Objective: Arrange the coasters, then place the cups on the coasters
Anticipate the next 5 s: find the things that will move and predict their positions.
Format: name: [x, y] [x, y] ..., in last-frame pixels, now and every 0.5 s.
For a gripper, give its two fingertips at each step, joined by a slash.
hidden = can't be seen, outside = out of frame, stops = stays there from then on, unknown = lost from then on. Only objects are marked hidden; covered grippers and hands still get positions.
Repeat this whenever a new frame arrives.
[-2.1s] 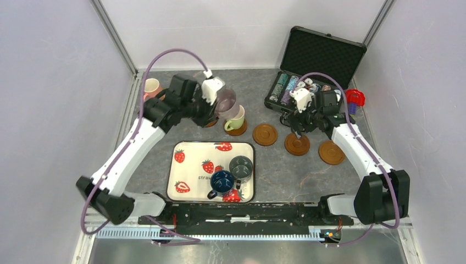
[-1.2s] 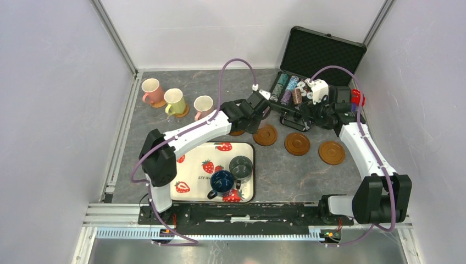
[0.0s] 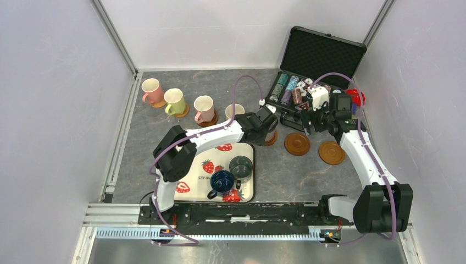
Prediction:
dark grey-green mug: [241, 168] [241, 168] [241, 168] [241, 168] [241, 168] [241, 168] [241, 168] [241, 168] [239, 162] [237, 156] [235, 152]
robot's left gripper: [258, 140]/[260, 141] [259, 139]/[261, 140] [258, 140]/[260, 141] [256, 141]/[261, 143] [250, 138]/[266, 144] [229, 117]/[248, 124] [192, 124]/[208, 133] [193, 152]/[203, 167] [192, 150]/[203, 164] [189, 147]/[201, 160] [200, 147]/[207, 155]
robot's right gripper: [302, 126]/[321, 118] [303, 126]/[322, 117] [303, 128]/[322, 120] [302, 129]/[321, 120] [302, 130]/[321, 121] [291, 138]/[306, 126] [269, 168]/[275, 149] [257, 179]/[261, 159] [242, 179]/[249, 159] [232, 165]/[245, 149] [242, 164]/[254, 147]

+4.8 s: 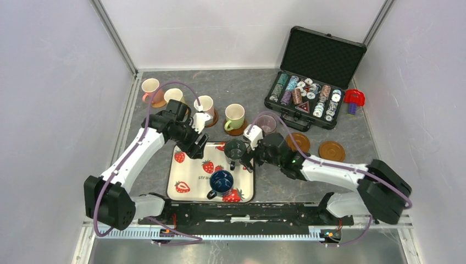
dark grey-green mug: [235, 152] [236, 151] [238, 150] [241, 150] [241, 150] [241, 150] [241, 150] [241, 150] [241, 150] [244, 150] [255, 148]
robot's left gripper: [193, 147]/[203, 157] [216, 155]/[219, 159] [232, 161]/[235, 165] [226, 143]/[235, 154] [200, 127]/[215, 135] [197, 129]/[213, 135] [195, 131]/[212, 137] stops
robot's right gripper: [239, 161]/[251, 145] [245, 173]/[254, 155] [248, 176]/[258, 159] [249, 173]/[259, 158] [238, 174]/[248, 159] [239, 171]/[251, 157] [235, 165]/[251, 154] [237, 162]/[251, 155] [246, 162]/[253, 157] [251, 161]/[254, 159] [266, 163]/[268, 160]

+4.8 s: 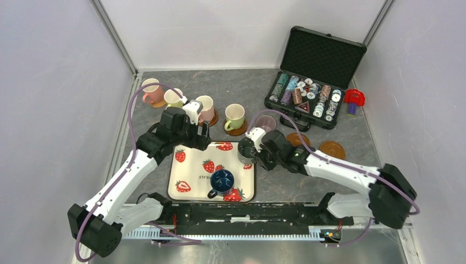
dark grey-green mug: [248, 150] [271, 144] [285, 141] [299, 138] stops
robot's left gripper: [193, 135]/[210, 140] [196, 128]/[213, 134] [198, 119]/[215, 126] [197, 117]/[214, 125] [197, 117]/[215, 124] [197, 117]/[214, 124] [196, 118]/[214, 125] [196, 118]/[214, 125] [197, 118]/[214, 125] [197, 118]/[214, 125] [199, 123]/[214, 137]
robot's right gripper: [259, 162]/[261, 160] [279, 159]/[282, 156] [302, 150]/[306, 150] [300, 152]/[303, 152] [301, 153]/[304, 153] [300, 153]/[303, 153] [293, 154]/[308, 153] [305, 143]/[317, 138] [306, 151]/[317, 146] [302, 153]/[314, 146] [297, 157]/[310, 142]

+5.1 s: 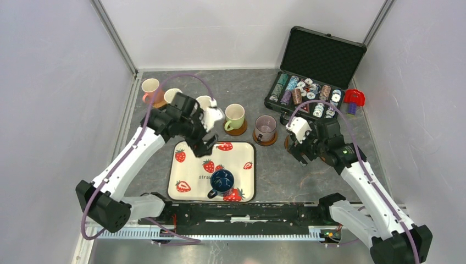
dark blue mug: [221, 183] hidden hidden hidden hidden [227, 166] [228, 165] [231, 159] [262, 140] [304, 127] [324, 142]
robot's left gripper: [202, 136]/[211, 154] [219, 174]/[213, 197] [226, 173]/[219, 195] [225, 168]/[218, 189] [220, 147]/[219, 168] [208, 157]/[211, 176] [213, 163]/[217, 170] [216, 163]/[217, 165] [247, 132]/[249, 135] [300, 129]/[301, 132] [320, 145]/[321, 148]
robot's right gripper: [294, 156]/[306, 140] [290, 155]/[302, 138] [290, 154]/[302, 136] [291, 154]/[302, 136] [291, 153]/[303, 135] [287, 145]/[301, 128] [289, 125]/[307, 112] [294, 122]/[312, 111] [315, 97]/[338, 89] [368, 85]/[393, 87] [382, 90]/[408, 92]

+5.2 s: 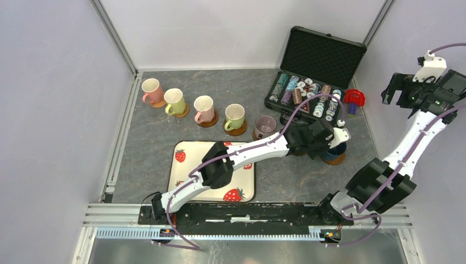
robot's left gripper: [320, 149]/[321, 152] [324, 145]/[326, 148] [325, 146]/[326, 149] [323, 150]/[324, 153] [323, 146]/[329, 156] [329, 134]/[335, 143] [323, 140]/[324, 143] [319, 145]/[320, 147] [317, 148]/[319, 150] [317, 151]/[318, 154] [319, 154]/[320, 156]

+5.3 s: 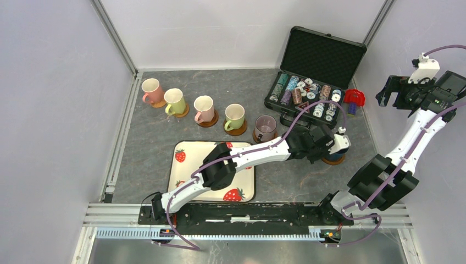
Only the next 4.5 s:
robot's left gripper: [320, 155]/[320, 155] [316, 150]/[317, 150] [318, 148]/[319, 152] [319, 150]/[321, 154] [322, 151]/[324, 157] [327, 154]/[329, 161] [328, 154]/[329, 159] [325, 151]/[325, 152] [325, 153]/[325, 153] [327, 153]/[328, 156]

